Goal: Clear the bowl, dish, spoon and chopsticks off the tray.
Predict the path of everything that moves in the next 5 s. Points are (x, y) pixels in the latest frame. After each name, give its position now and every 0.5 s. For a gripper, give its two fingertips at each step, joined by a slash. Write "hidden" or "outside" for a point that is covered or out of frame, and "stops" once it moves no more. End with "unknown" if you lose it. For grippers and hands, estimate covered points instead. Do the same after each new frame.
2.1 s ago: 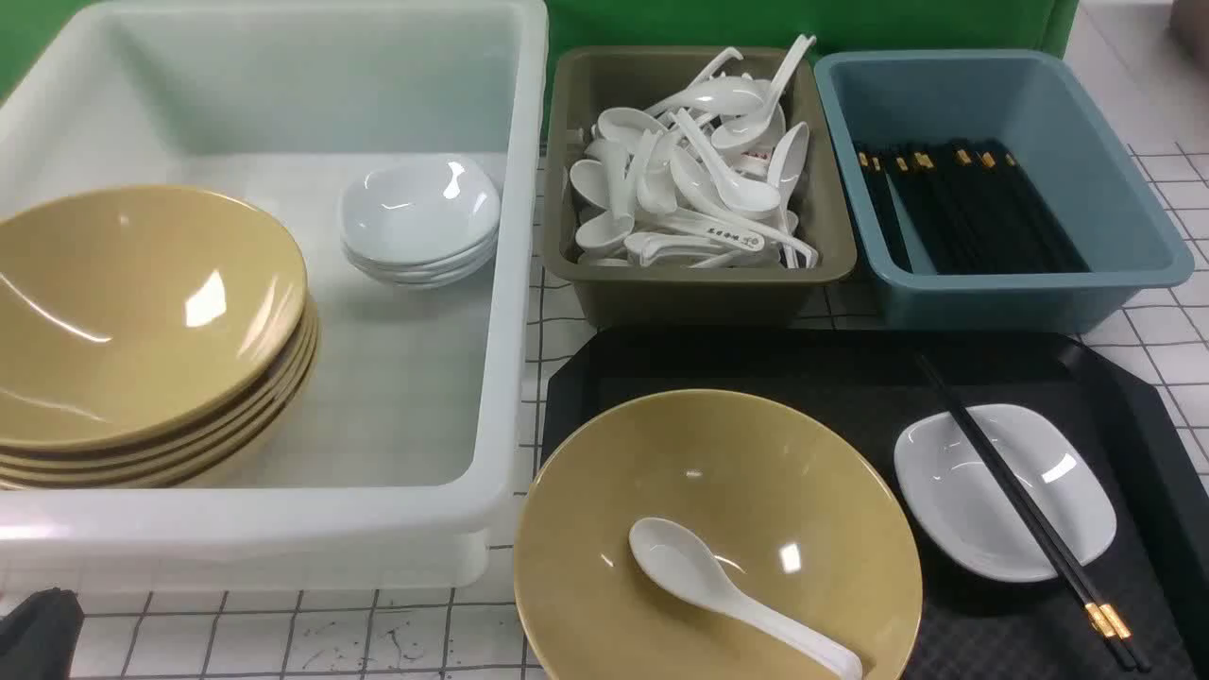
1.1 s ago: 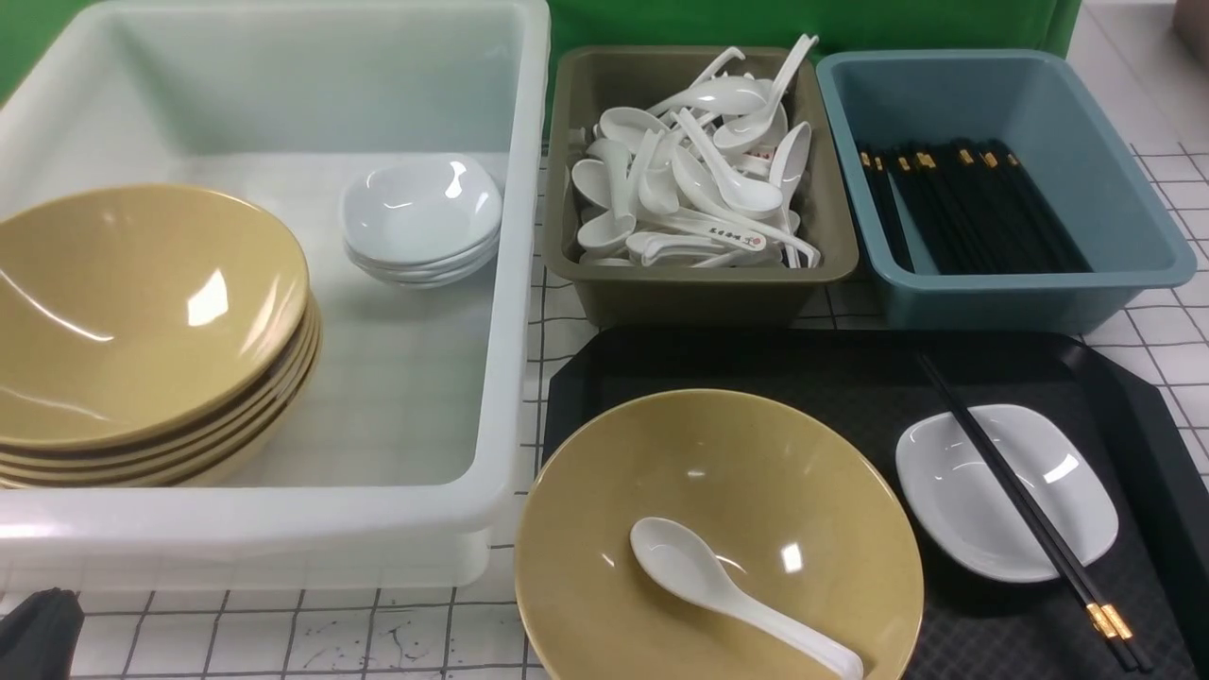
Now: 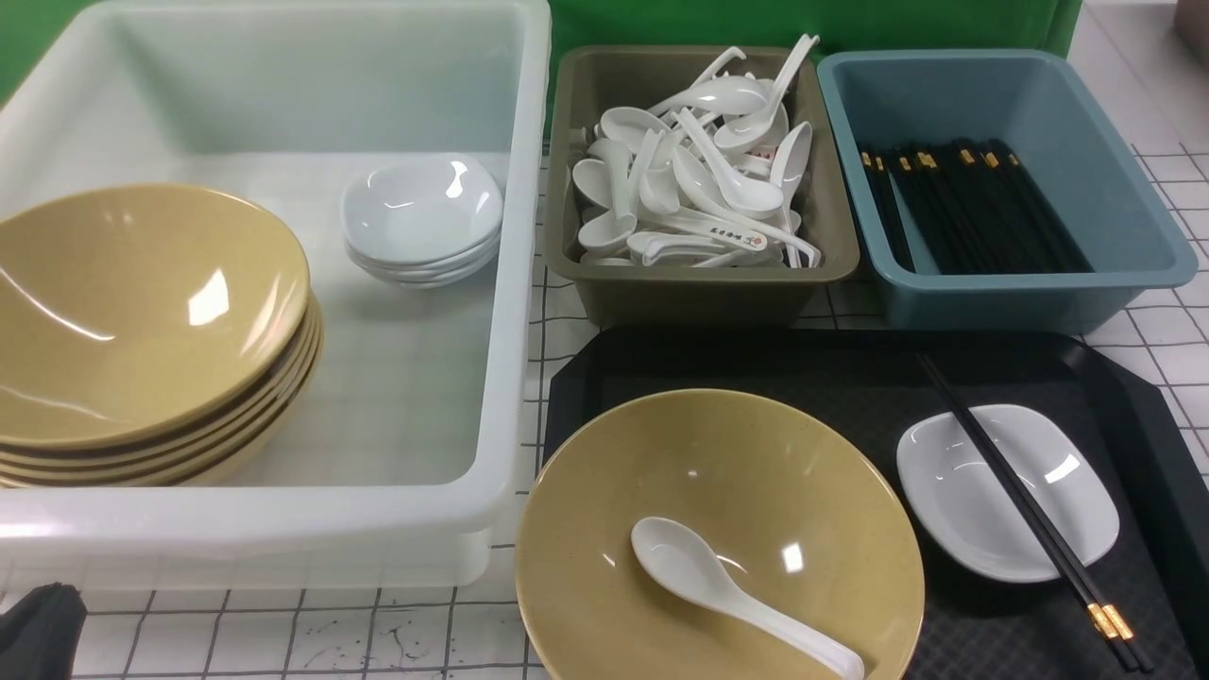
black chopsticks with gold bands: (1035, 514) (1035, 514) (1035, 514) (1035, 514) (1035, 514) (1035, 514) (1036, 516) (1034, 471) (1008, 213) (984, 169) hidden
robot's left gripper: (65, 600)/(65, 600) (86, 540)/(86, 540) (84, 521)/(84, 521) (148, 396)/(148, 396) (323, 336)/(323, 336) (598, 360)/(598, 360) (588, 389)/(588, 389) (587, 391)/(587, 391) (715, 129)/(715, 129) (710, 88)/(710, 88) (469, 201)/(469, 201)
robot's right gripper: outside outside outside outside (1161, 460)/(1170, 457) (1020, 434)/(1089, 409) (976, 509)/(1044, 484) (1013, 511)/(1033, 504) (988, 110)/(1011, 106) (936, 131)/(960, 132) (903, 151)/(968, 132)

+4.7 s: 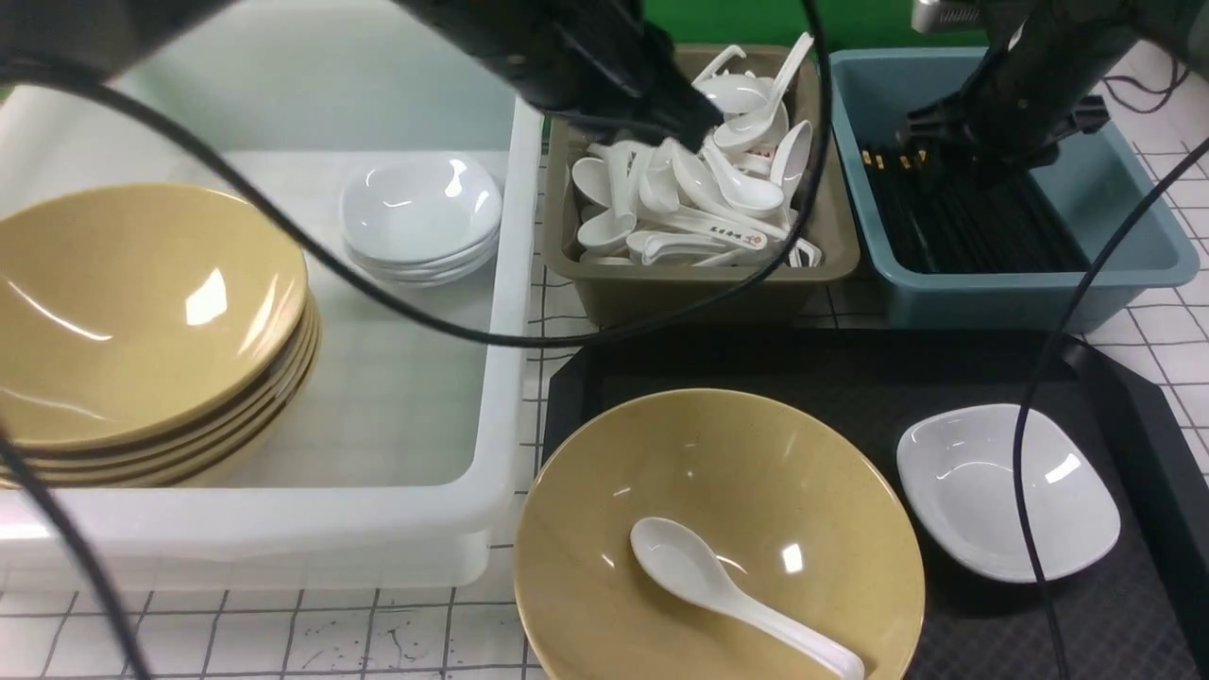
white soup spoon: (733, 595) (733, 595) (734, 594) (740, 560) (735, 405) (731, 249) (729, 187) stops
large tan bowl: (720, 561) (720, 561) (720, 561) (720, 561) (720, 561) (720, 561) (720, 561) (720, 561) (724, 530) (538, 335) (197, 179)
robot's left gripper: (663, 118)/(663, 118) (384, 324)/(384, 324) (365, 438)/(365, 438) (398, 389)/(398, 389) (308, 133)/(308, 133) (417, 190)/(417, 190) (566, 245)/(567, 246) (634, 385)/(678, 431) (645, 448)/(654, 456) (544, 206)/(546, 206) outside
robot's right gripper: (923, 182)/(970, 179) (842, 226)/(906, 193) (736, 587)/(770, 517) (735, 646)/(755, 607) (717, 252)/(725, 243) (715, 118)/(749, 105) (762, 61)/(806, 38) (940, 326)/(944, 321) (957, 341)/(961, 336) (768, 137)/(772, 130) (654, 186)/(659, 177)

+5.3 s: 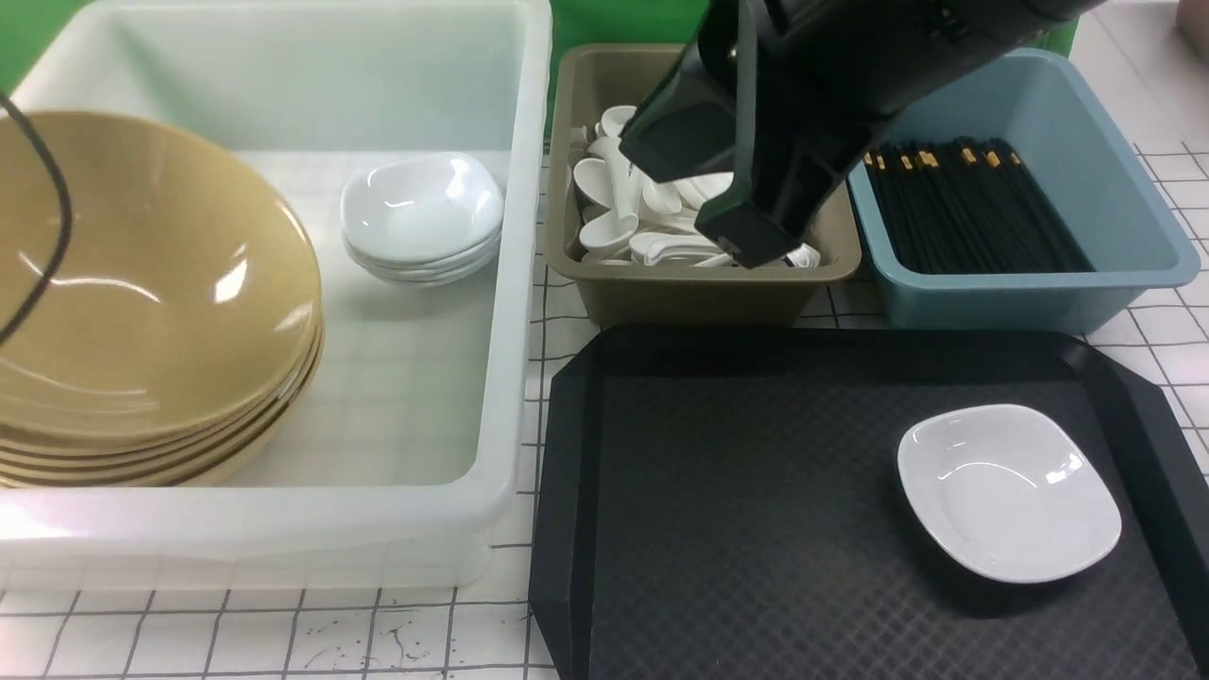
large tan bowl: (121, 278) (116, 285) (111, 293) stops
small white dish: (1007, 493) (1007, 493) (1007, 493) (1007, 493) (1007, 493) (965, 454) (650, 178) (481, 82) (451, 142) (421, 202) (421, 202)
robot's left gripper: outside outside (291, 207)/(376, 222) (755, 391)/(826, 431) (889, 439)/(957, 463) (927, 429)/(931, 431) outside (268, 80)/(269, 80) (367, 150)/(371, 150) (316, 62)/(385, 79) outside
robot's right gripper: (644, 158)/(649, 149) (685, 198)/(690, 188) (864, 336)/(869, 329) (1203, 499)/outside outside outside (914, 254)/(922, 245) (738, 265)/(745, 255) (748, 270)/(756, 257) (763, 269)/(773, 255) (850, 312)/(862, 297)

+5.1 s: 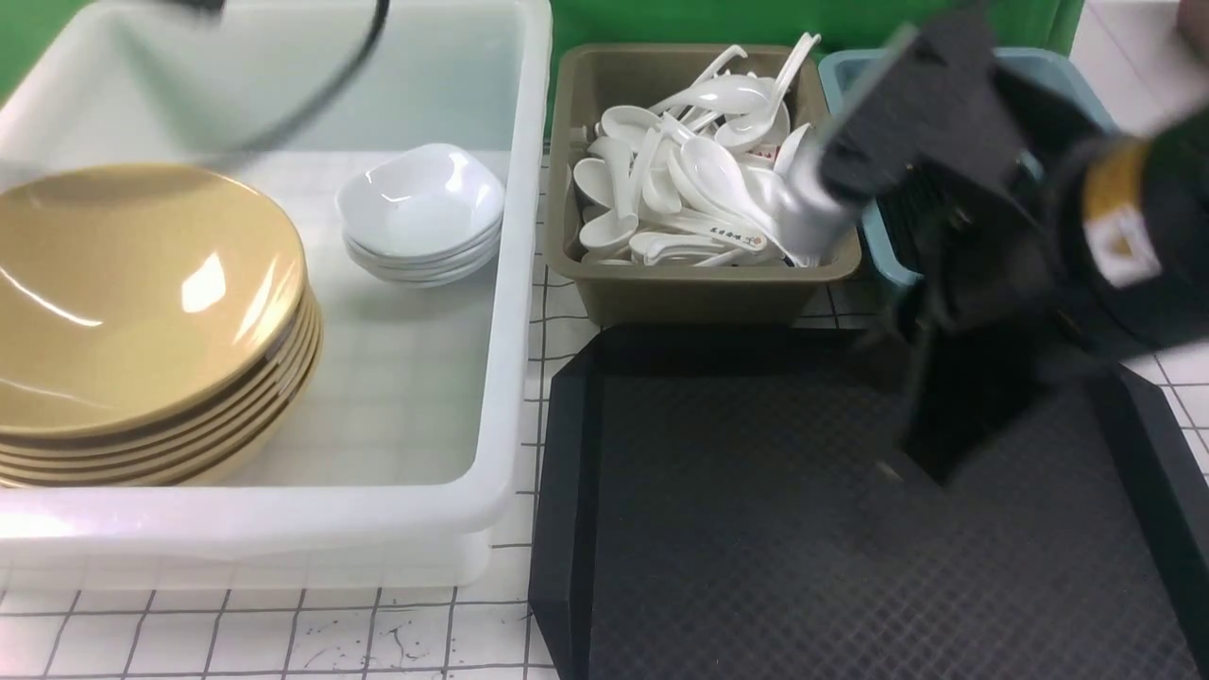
robot's left gripper: (213, 3)/(214, 3) (75, 412)/(75, 412) outside outside outside outside outside outside (33, 519)/(33, 519) (75, 603)/(75, 603) (76, 604)/(76, 604)
robot's right gripper: (861, 359)/(873, 345) (1012, 385)/(1026, 367) (1107, 409)/(1121, 389) (1106, 412)/(1120, 392) outside outside outside stops

